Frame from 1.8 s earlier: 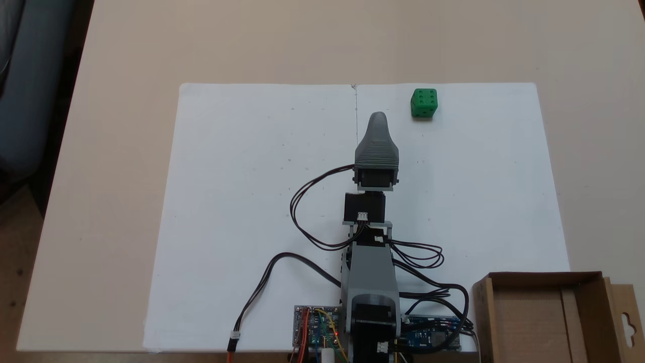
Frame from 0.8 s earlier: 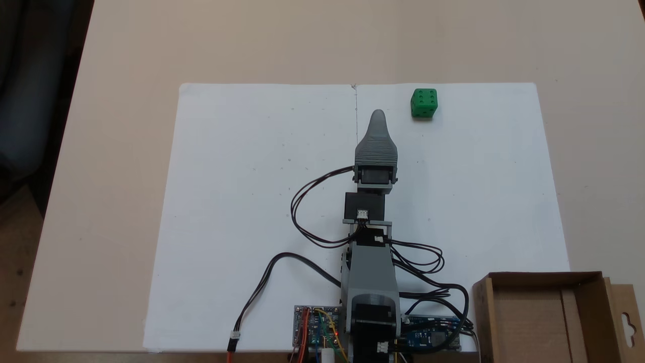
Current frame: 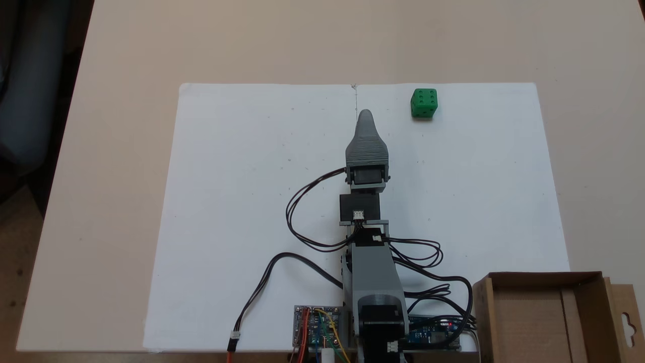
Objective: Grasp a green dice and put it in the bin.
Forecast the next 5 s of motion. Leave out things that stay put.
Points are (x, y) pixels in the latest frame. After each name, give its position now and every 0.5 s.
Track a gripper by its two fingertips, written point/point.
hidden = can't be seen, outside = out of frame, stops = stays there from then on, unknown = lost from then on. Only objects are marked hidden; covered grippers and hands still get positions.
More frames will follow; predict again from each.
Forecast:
gripper: (369, 121)/(364, 120) (367, 74)/(362, 88) (372, 4)/(368, 38) outside/(365, 38) (364, 54)/(367, 94) (392, 21)/(390, 65) (412, 11)/(413, 54) (428, 21)/(427, 61) (428, 33)/(427, 71) (427, 35)/(427, 73) (430, 39)/(429, 75)

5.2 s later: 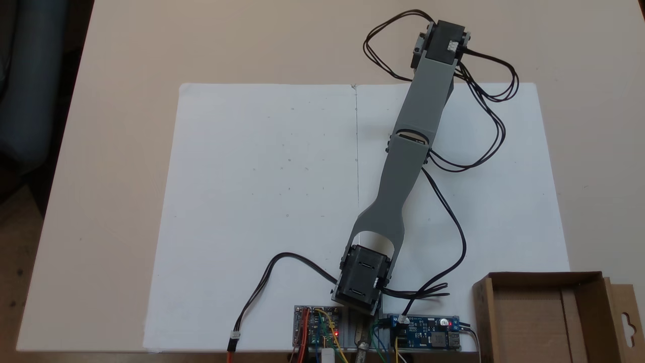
gripper: (430, 39)/(429, 76) (434, 38)/(433, 75) (434, 45)/(435, 81) (434, 44)/(435, 80) (429, 48)/(431, 83) (428, 53)/(430, 86) (429, 53)/(430, 85) (428, 56)/(429, 87) (427, 67)/(428, 87) (431, 70)/(430, 85) (442, 61)/(439, 78)

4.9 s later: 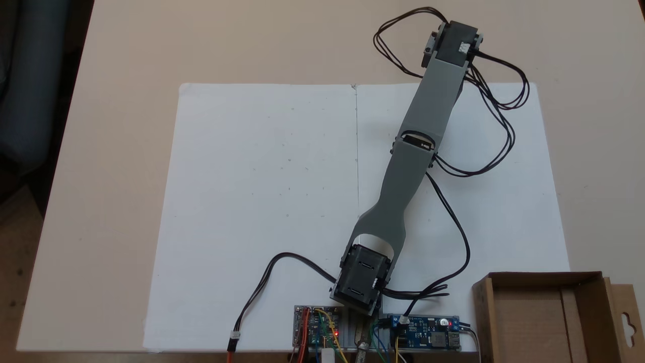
gripper: (443, 58)/(440, 75) (455, 50)/(450, 70) (582, 140)/(564, 155) outside/(630, 265) (640, 311)/(614, 314) (638, 311)/(605, 315) outside/(605, 315) (642, 161)/(591, 179) outside/(443, 40) (391, 9)/(381, 53) (394, 2)/(384, 44)

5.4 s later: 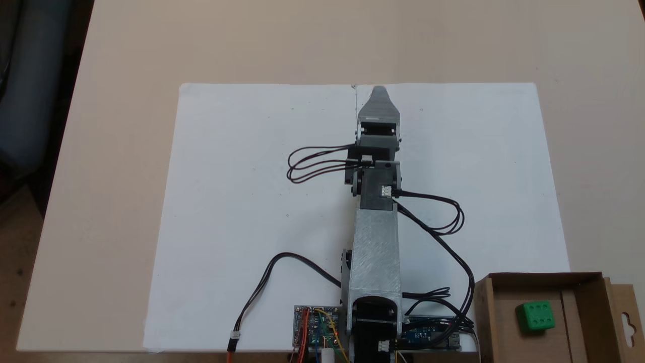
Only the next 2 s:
gripper: (378, 58)/(373, 92) (370, 109)/(367, 136) (372, 115)/(368, 135) (377, 116)/(372, 121) (378, 120)/(373, 120)

